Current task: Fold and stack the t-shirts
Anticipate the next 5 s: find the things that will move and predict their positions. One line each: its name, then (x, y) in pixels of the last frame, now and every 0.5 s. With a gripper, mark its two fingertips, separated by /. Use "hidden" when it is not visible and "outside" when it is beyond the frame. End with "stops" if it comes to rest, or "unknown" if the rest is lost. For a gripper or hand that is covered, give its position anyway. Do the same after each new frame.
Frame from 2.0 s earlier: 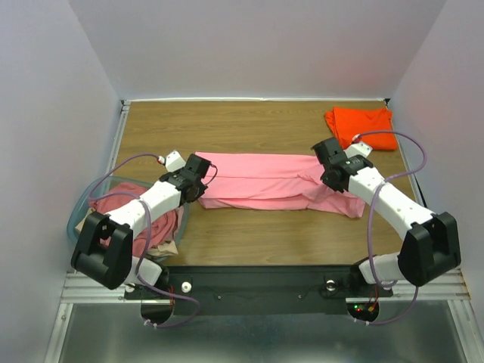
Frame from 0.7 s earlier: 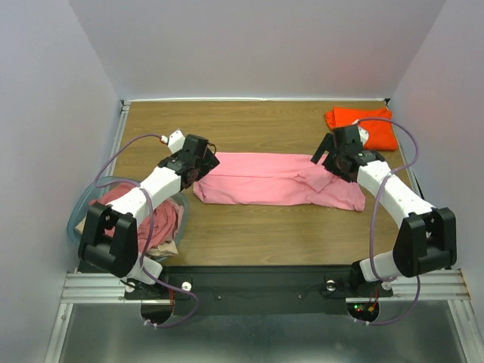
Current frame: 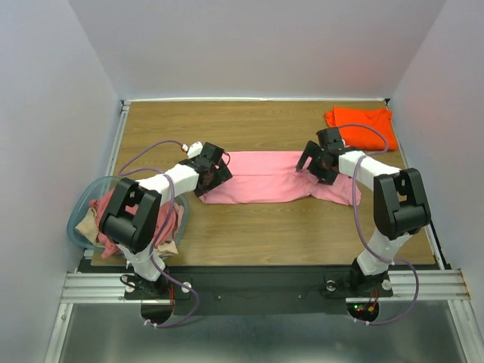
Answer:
pink t-shirt: (277, 178) (277, 177) (277, 177) (277, 177) (276, 178) (273, 177) (264, 171) stops
robot's left gripper: (206, 190)/(227, 178) (201, 193)/(222, 181) (205, 179)/(226, 167) (213, 187)/(234, 175) (211, 192)/(231, 181) (211, 179)/(234, 170) (225, 206)/(247, 198) (264, 237)/(287, 230) (248, 229)/(272, 220) (211, 244)/(233, 232) (224, 240)/(237, 233)
robot's right gripper: (299, 170)/(319, 180) (289, 139)/(309, 147) (300, 153)/(322, 161) (295, 159)/(316, 167) (317, 133)/(338, 142) (305, 175)/(327, 183) (282, 137)/(301, 138) (262, 120)/(277, 122) (271, 117)/(290, 119) (274, 224)/(298, 224) (275, 239)/(298, 238)

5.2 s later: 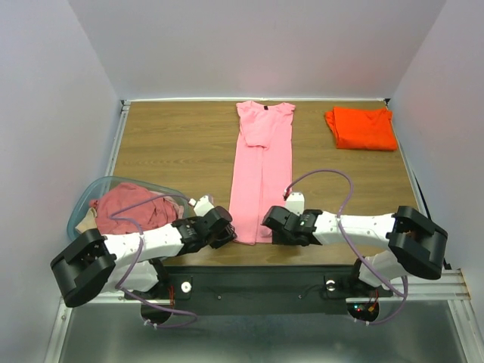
pink t-shirt: (262, 173) (263, 173) (263, 173) (265, 177) (267, 181) (268, 172) (268, 163) (268, 158) stops
robot's left gripper: (229, 238)/(236, 234) (235, 237)/(235, 237) (236, 237)/(236, 237) (235, 239)/(235, 239) (239, 247)/(239, 247) (242, 206)/(242, 206) (246, 169)/(246, 169) (244, 157)/(244, 157) (233, 166)/(253, 160) (223, 204)/(245, 195) (220, 214)/(241, 204)
robot's right gripper: (279, 236)/(296, 236) (289, 238)/(298, 239) (288, 235)/(297, 236) (292, 236)/(292, 236) (292, 247)/(292, 247) (292, 212)/(292, 212) (295, 175)/(295, 175) (294, 160)/(294, 160) (286, 160)/(306, 166) (272, 171)/(293, 174) (257, 150)/(278, 152)

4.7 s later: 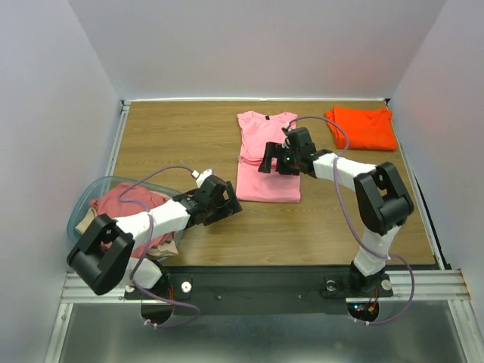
pink t-shirt: (268, 157) (268, 157) (268, 157) (268, 157) (268, 173) (270, 169) (270, 162) (268, 157) (267, 154) (267, 154) (260, 155)
robot's left gripper: (219, 217)/(241, 207) (221, 210)/(243, 199) (233, 195)/(247, 189) (241, 193)/(242, 192) (242, 209)/(242, 209) (249, 195)/(249, 195) (242, 150)/(242, 150) (239, 137)/(239, 137) (219, 140)/(239, 129) (209, 168)/(230, 157) (200, 183)/(220, 170)
robot's right gripper: (260, 170)/(279, 172) (264, 144)/(285, 147) (293, 187)/(313, 196) (292, 198)/(301, 202) (300, 207)/(300, 207) (310, 196)/(310, 196) (309, 149)/(309, 149) (302, 133)/(302, 133) (288, 131)/(307, 136) (286, 147)/(303, 148) (275, 154)/(281, 154)

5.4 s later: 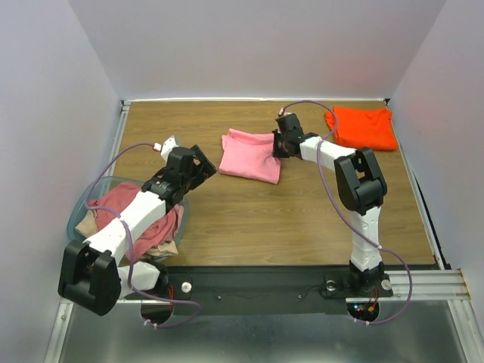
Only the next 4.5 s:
pink t-shirt: (250, 156) (294, 148) (321, 136) (343, 124) (354, 115) (361, 112) (363, 121) (369, 123) stops
robot's left gripper: (194, 181)/(214, 166) (182, 184)/(203, 169) (181, 189)/(202, 174) (180, 190)/(200, 175) (179, 190)/(200, 175) (180, 190)/(200, 175) (179, 189)/(200, 174) (180, 189)/(201, 174) (178, 181)/(198, 166) (179, 193)/(199, 178)
robot's right gripper: (277, 153)/(277, 153) (312, 134)/(312, 134) (351, 116)/(352, 116) (358, 105)/(358, 105) (372, 92)/(372, 92) (377, 94)/(378, 94) (384, 97)/(384, 97) (376, 102)/(402, 102) (339, 108)/(364, 113) (334, 184)/(355, 194)

